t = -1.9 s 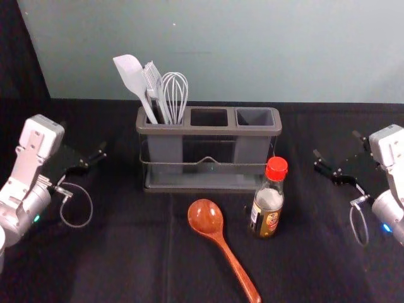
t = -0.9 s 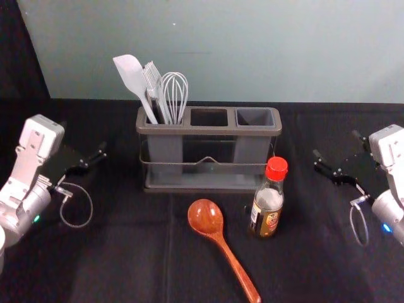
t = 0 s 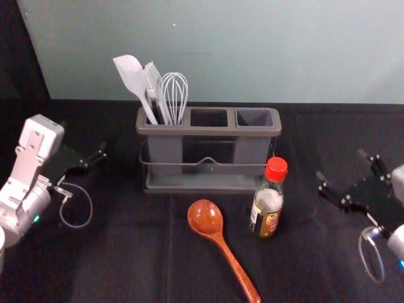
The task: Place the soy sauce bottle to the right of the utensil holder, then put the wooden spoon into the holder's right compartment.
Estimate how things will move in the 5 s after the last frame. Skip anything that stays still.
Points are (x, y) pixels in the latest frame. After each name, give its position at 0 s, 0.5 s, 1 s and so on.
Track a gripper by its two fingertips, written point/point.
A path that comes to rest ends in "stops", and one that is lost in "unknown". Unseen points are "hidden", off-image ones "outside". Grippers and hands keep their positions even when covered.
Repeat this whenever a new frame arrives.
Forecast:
soy sauce bottle with red cap: (269, 199) (269, 199) (269, 199) (269, 199) (269, 199) (269, 199) (277, 193) (298, 179) (314, 167) (314, 157) (308, 149)
robot's right gripper: (319, 176)/(358, 154) (323, 199)/(360, 171) (289, 200)/(319, 171) (263, 185)/(291, 157) (252, 178)/(280, 150) (254, 174)/(273, 154) (276, 161)/(288, 150) (305, 140)/(318, 130) (317, 134)/(330, 125) (317, 122)/(329, 113) (306, 113)/(318, 104)

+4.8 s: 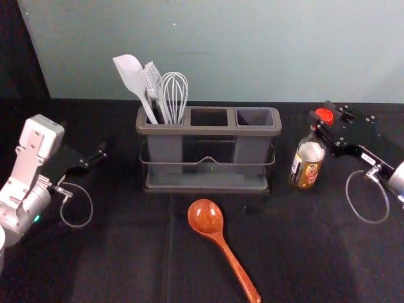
soy sauce bottle with red cap: (311, 150) (303, 147) (296, 144) (292, 144) stops
robot's right gripper: (311, 117)/(323, 108) (301, 109)/(313, 101) (294, 110)/(306, 102) (290, 110)/(301, 102) (285, 108)/(303, 96) (286, 106)/(318, 84) (288, 108)/(321, 86) (287, 109)/(320, 86) (289, 109)/(324, 85) (277, 162)/(308, 142) (244, 231)/(273, 211)

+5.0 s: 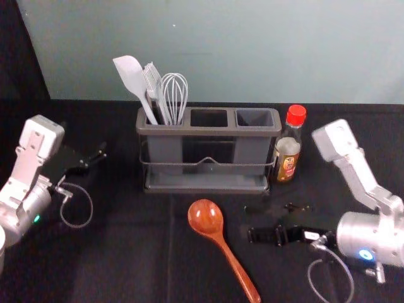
wooden spoon: (222, 244) (222, 244) (222, 244) (222, 244) (222, 244) (222, 244) (222, 244) (224, 243) (230, 242) (261, 242) (285, 244)
robot's right gripper: (244, 231)/(273, 211) (224, 233)/(252, 209) (209, 227)/(237, 202) (197, 227)/(228, 203) (188, 228)/(220, 205) (187, 231)/(219, 208) (186, 231)/(217, 208) (188, 230)/(214, 211) (195, 226)/(222, 206) (221, 227)/(248, 205) (254, 228)/(281, 208)

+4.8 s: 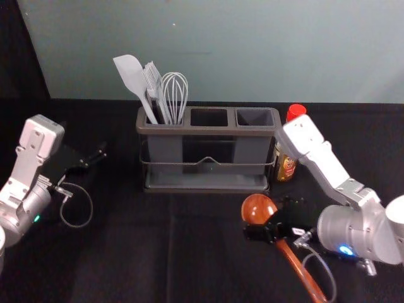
wooden spoon: (282, 243) (290, 244) (289, 240) (289, 235) (290, 207) (298, 147) (299, 102) (282, 72) (265, 42) (254, 46) (247, 54)
robot's right gripper: (244, 227)/(270, 206) (253, 229)/(279, 208) (252, 228)/(278, 208) (252, 228)/(278, 207) (251, 183)/(281, 160) (262, 127)/(299, 99) (274, 70)/(322, 40) (254, 34)/(301, 4) (236, 21)/outside (224, 18)/outside (219, 27)/(257, 5)

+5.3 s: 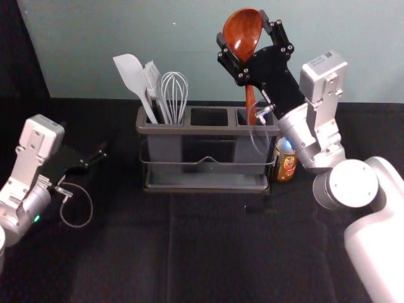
wooden spoon: (246, 62) (247, 76) (249, 86) (250, 96) (247, 109) (245, 114) stops
robot's right gripper: (220, 38)/(257, 17) (221, 52)/(258, 33) (222, 65)/(258, 46) (224, 75)/(258, 55) (225, 85)/(262, 63) (230, 71)/(274, 48) (247, 68)/(294, 44) (302, 102)/(356, 77) (355, 124)/outside (347, 145)/(390, 125) (327, 132)/(366, 114)

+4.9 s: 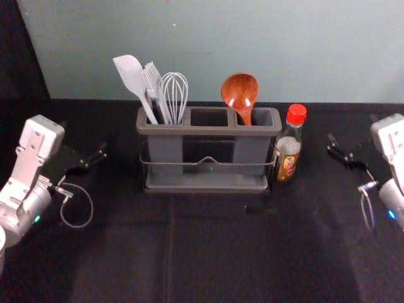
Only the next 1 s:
robot's right gripper: (331, 138)/(370, 119) (310, 119)/(348, 103) (306, 120)/(343, 103)

